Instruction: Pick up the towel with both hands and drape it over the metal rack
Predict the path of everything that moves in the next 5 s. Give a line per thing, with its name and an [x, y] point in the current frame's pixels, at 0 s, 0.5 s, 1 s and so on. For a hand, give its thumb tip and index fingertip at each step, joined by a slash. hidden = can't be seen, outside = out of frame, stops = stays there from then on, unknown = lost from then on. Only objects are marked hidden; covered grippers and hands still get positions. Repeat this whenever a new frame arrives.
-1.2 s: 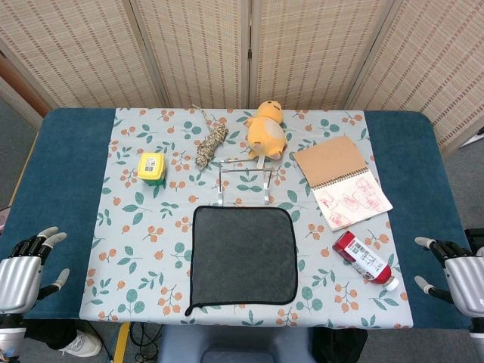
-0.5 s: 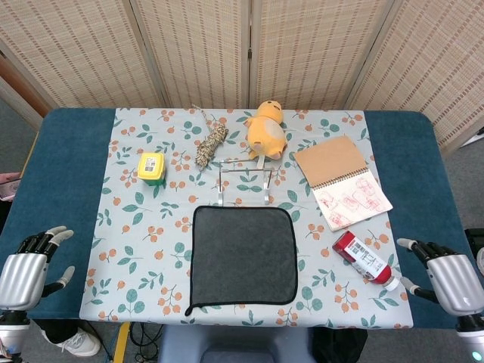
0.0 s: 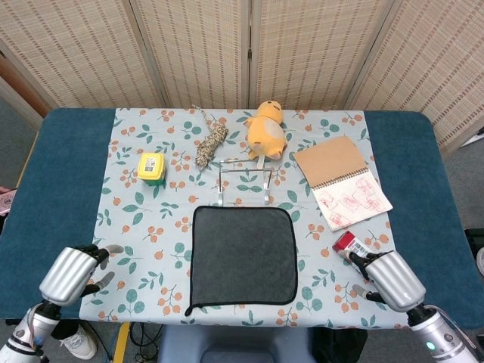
grey and blue towel: [244, 256] [244, 256] [244, 256] [244, 256] [244, 256] [244, 256] [244, 256] [244, 255] [243, 254] [243, 252] [243, 242]
left robot hand: [113, 273]/[123, 250] [159, 292]/[172, 274] [180, 304]/[195, 289] [190, 305]/[203, 293] [198, 304]/[209, 294] [203, 300]/[209, 292] [203, 300]/[209, 292] [202, 299]/[209, 291] [201, 298]/[207, 291] [200, 292]/[206, 286] [200, 270]/[208, 262]
right robot hand: [354, 287]/[339, 253] [331, 296]/[314, 270] [323, 302]/[303, 277] [322, 302]/[302, 277] [324, 302]/[304, 277] [318, 302]/[299, 278] [304, 302]/[286, 284] [294, 300]/[279, 284] [286, 295]/[275, 284] [283, 289]/[274, 281] [284, 275]/[277, 265]

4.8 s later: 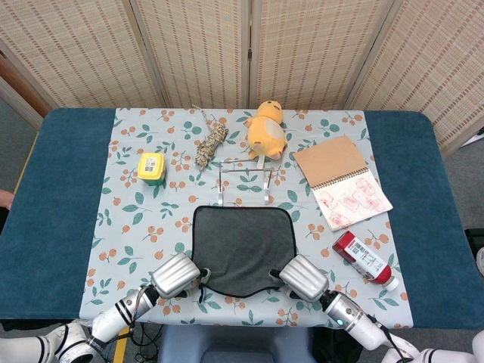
grey and blue towel: [243, 249] [244, 232] [244, 215] [241, 195] [239, 180] [238, 174] [242, 172] [241, 171] [240, 172] [246, 185] [246, 185]
left robot hand: [198, 285]/[206, 279] [203, 248]/[213, 236] [210, 207]/[215, 195] [208, 170]/[212, 159] [201, 145]/[202, 134] [199, 136]/[201, 127] [206, 138]/[207, 129] [203, 135]/[205, 126] [197, 134]/[200, 124] [192, 154]/[201, 108] [164, 166]/[167, 126]
right robot hand: [282, 287]/[275, 278] [287, 256]/[280, 244] [289, 215]/[285, 204] [285, 186]/[283, 177] [281, 167]/[280, 157] [274, 155]/[273, 145] [281, 145]/[278, 135] [275, 143]/[273, 133] [267, 147]/[265, 137] [274, 155]/[262, 104] [305, 176]/[293, 134]

